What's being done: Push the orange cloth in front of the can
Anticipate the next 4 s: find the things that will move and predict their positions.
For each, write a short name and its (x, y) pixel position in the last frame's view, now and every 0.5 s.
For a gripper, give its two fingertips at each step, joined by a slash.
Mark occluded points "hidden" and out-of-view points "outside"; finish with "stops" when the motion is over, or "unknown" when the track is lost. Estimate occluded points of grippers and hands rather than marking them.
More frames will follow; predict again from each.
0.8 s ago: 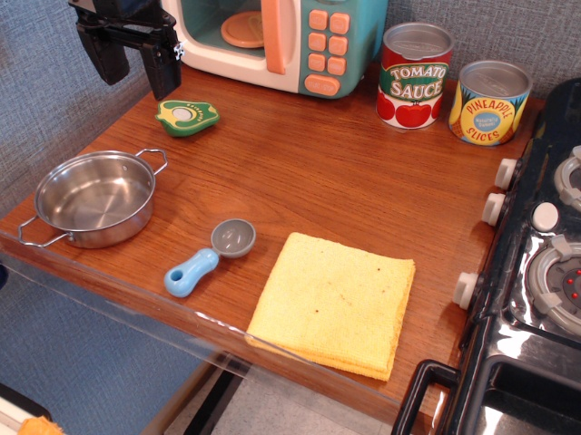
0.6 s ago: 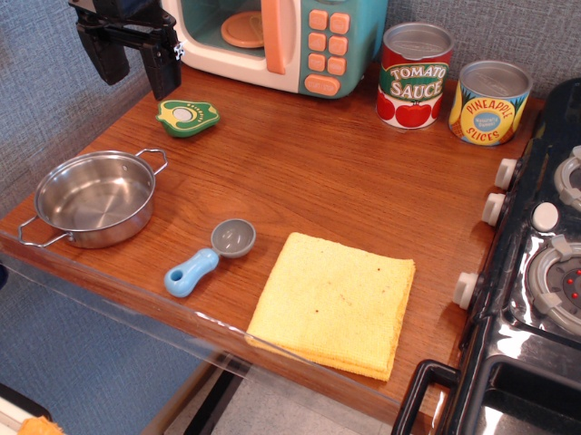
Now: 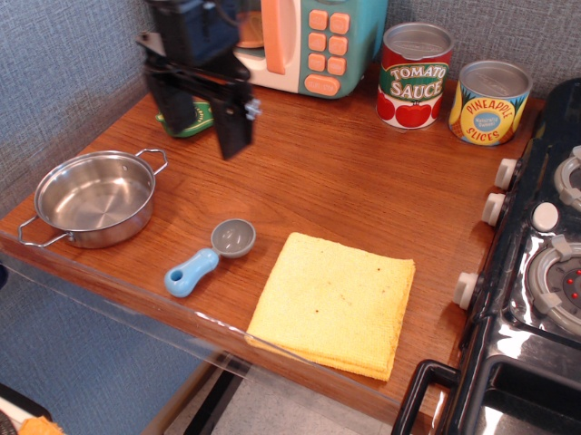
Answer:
folded yellow-orange cloth: (335, 304) (335, 304) (332, 304) (316, 298) (360, 267) (410, 204) (415, 180) stops
black robot gripper: (182, 130)/(232, 155) (292, 238)/(352, 279) (312, 284)/(369, 332) (282, 290)/(335, 333) (325, 256)/(376, 291) (377, 190)/(425, 221) (393, 145)/(441, 172) (363, 119)/(415, 145) (300, 130)/(352, 156)

